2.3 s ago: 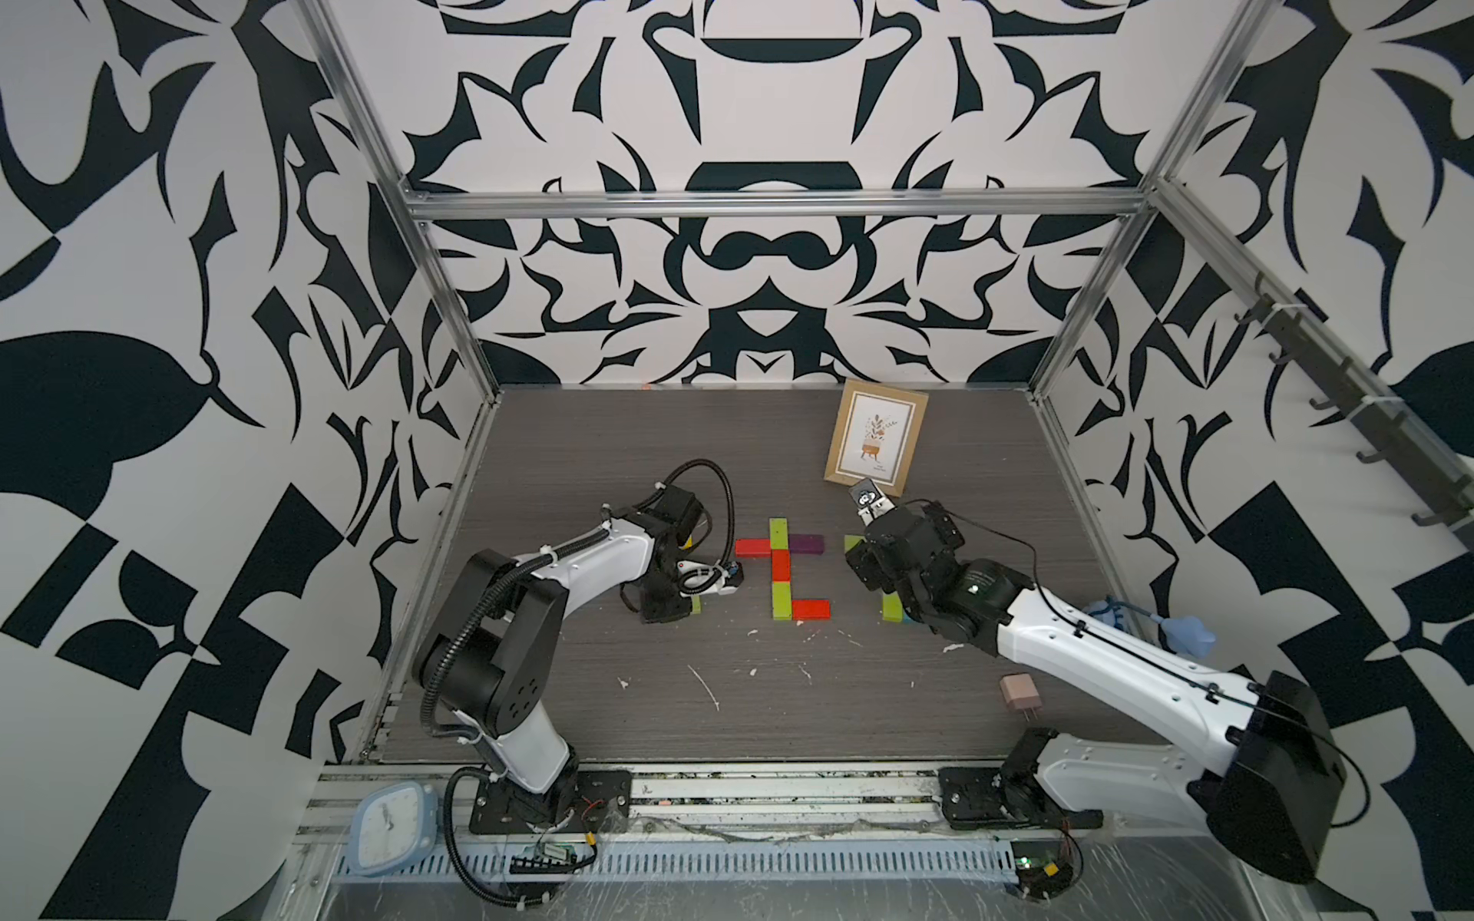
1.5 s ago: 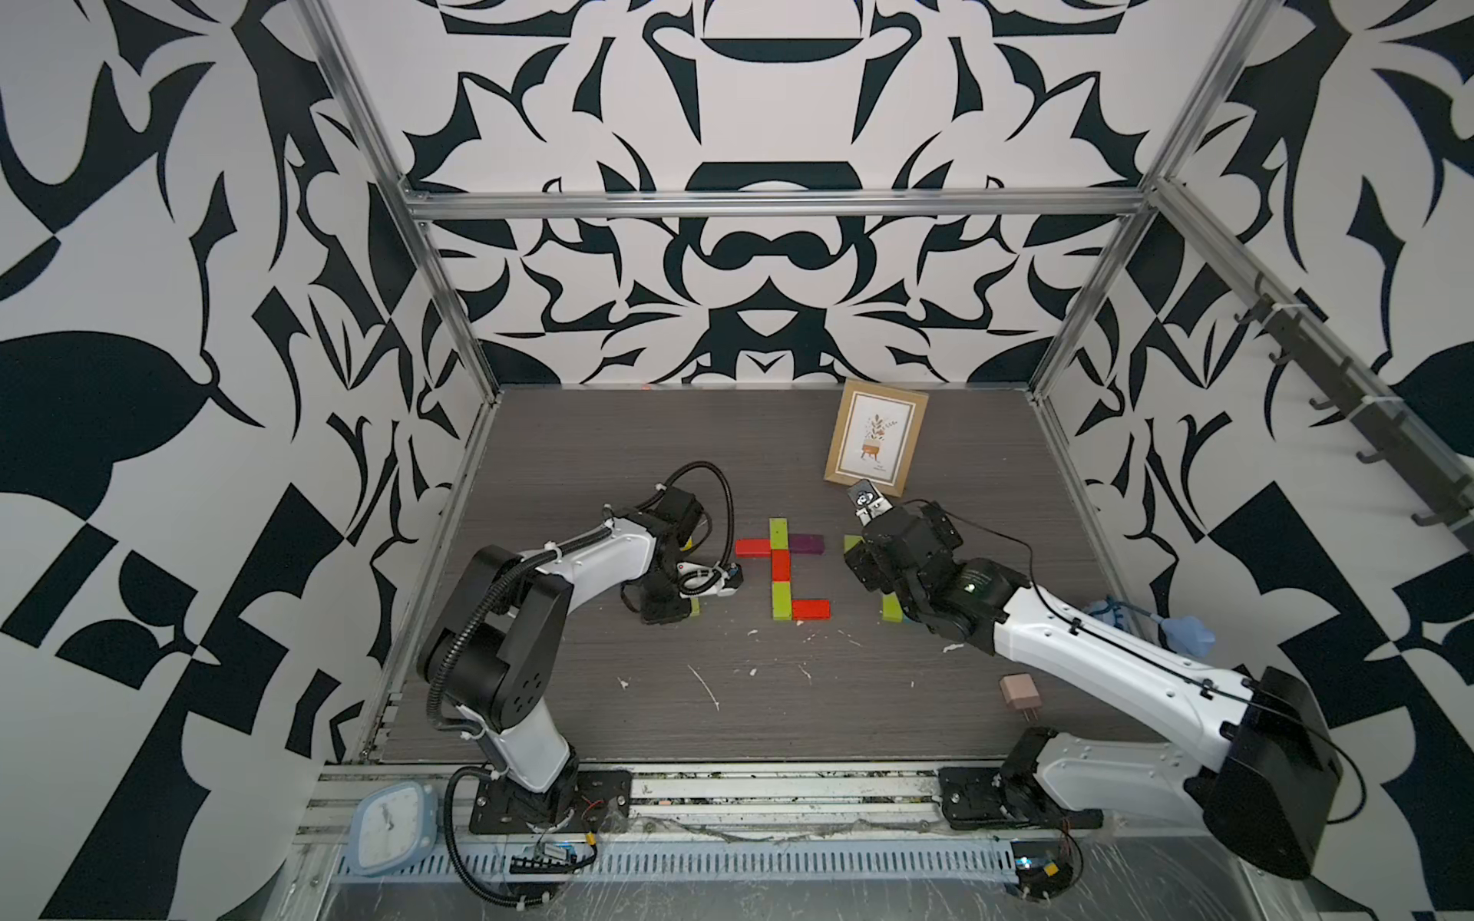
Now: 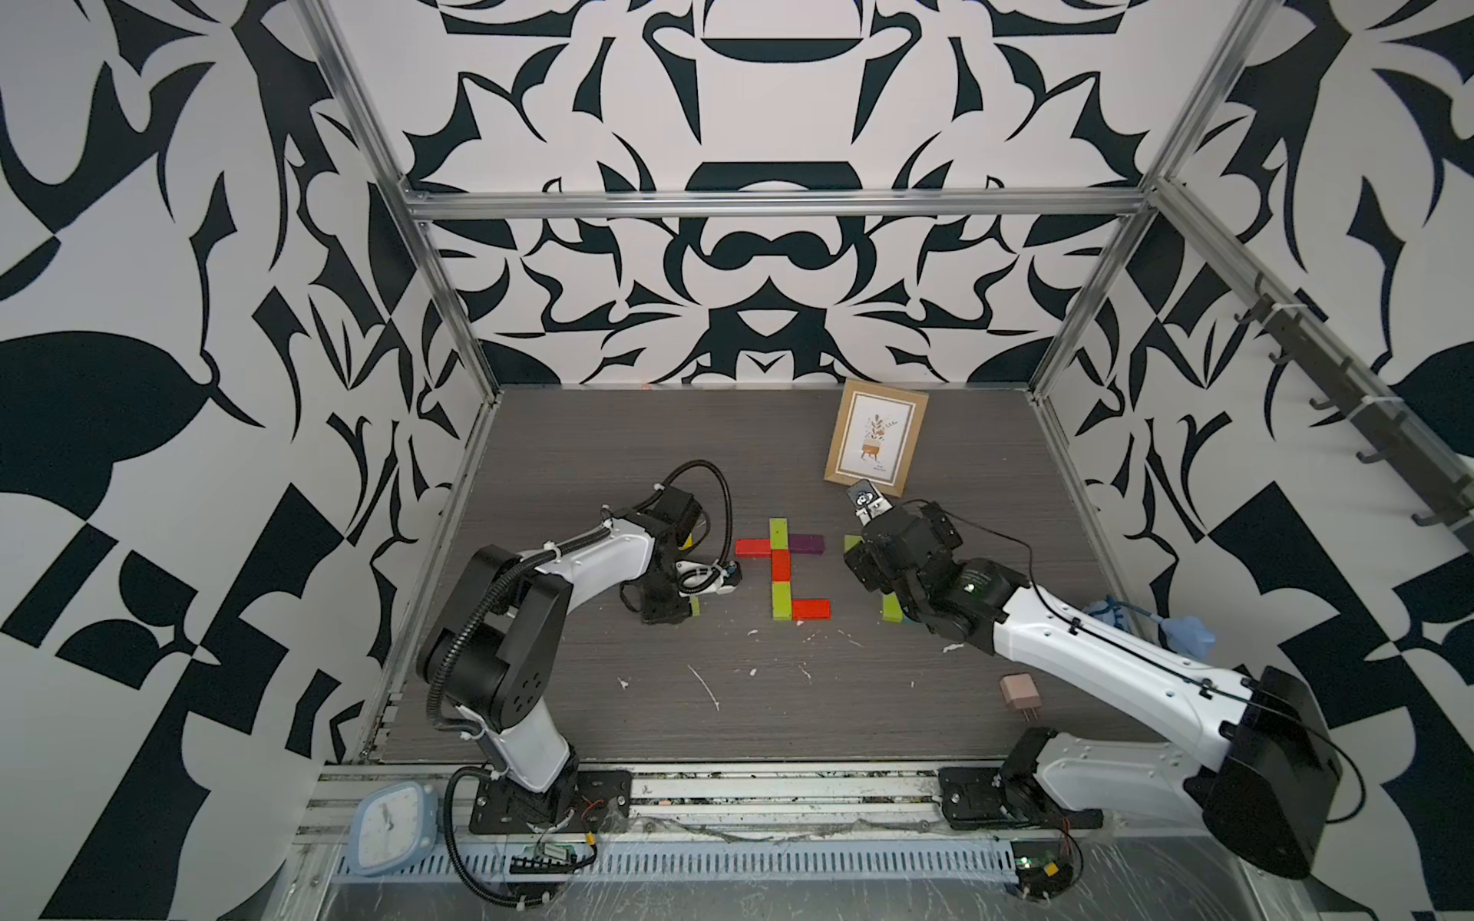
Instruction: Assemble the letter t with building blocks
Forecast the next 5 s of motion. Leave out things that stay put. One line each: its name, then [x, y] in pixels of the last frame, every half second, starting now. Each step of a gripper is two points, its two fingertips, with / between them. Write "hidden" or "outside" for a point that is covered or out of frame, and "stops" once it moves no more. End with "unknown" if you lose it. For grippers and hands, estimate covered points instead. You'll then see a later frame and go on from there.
robot's left gripper: [674, 594]/[677, 622] [678, 593]/[683, 627] [684, 577]/[692, 616] [677, 520]/[700, 561] [574, 491]/[637, 509] [530, 538]/[593, 536] [549, 529]/[609, 528] [566, 521]/[623, 523] [562, 513]/[619, 513] [562, 514]/[619, 515] [574, 516]/[630, 521]
robot's right gripper: [863, 543]/[917, 510] [863, 543]/[917, 510] [863, 543]/[917, 510] [865, 538]/[919, 507] [906, 485]/[971, 471] [939, 509]/[1001, 507] [933, 524]/[991, 524] stops

